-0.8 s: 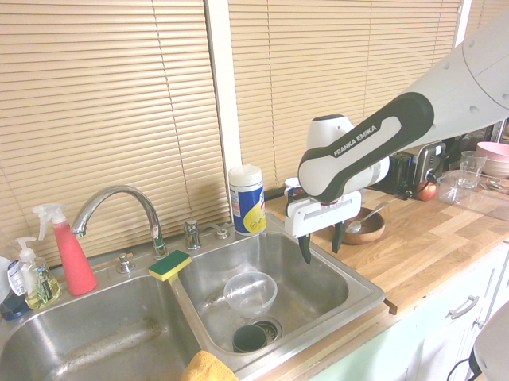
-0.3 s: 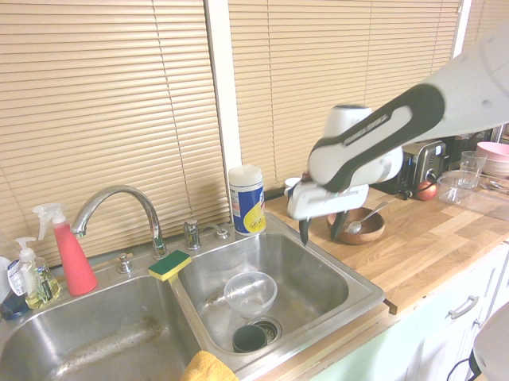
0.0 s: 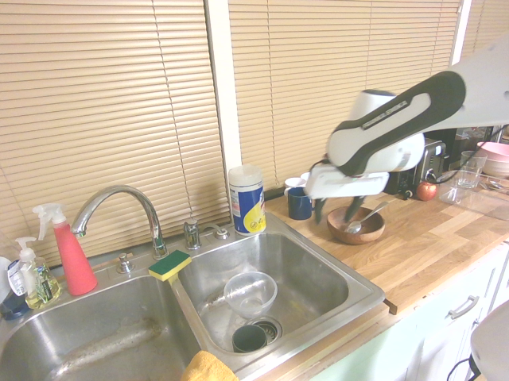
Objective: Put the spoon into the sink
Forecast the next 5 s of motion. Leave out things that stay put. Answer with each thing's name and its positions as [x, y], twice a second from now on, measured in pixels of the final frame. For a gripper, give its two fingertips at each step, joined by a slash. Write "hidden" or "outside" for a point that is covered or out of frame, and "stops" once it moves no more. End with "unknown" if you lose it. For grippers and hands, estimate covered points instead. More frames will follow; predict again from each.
metal spoon: [367, 217] [367, 217] [367, 217] [367, 217] [363, 217] [361, 206] [359, 194] [356, 182] hidden hidden hidden
robot gripper: [317, 224]/[346, 221] [340, 223]/[369, 224] [341, 221]/[370, 223] [346, 221]/[370, 223] [351, 221]/[364, 222] [352, 211]/[361, 212] [353, 200]/[360, 200] [353, 188]/[358, 188] [321, 225]/[326, 223] [289, 264]/[294, 261] [278, 287]/[283, 286]

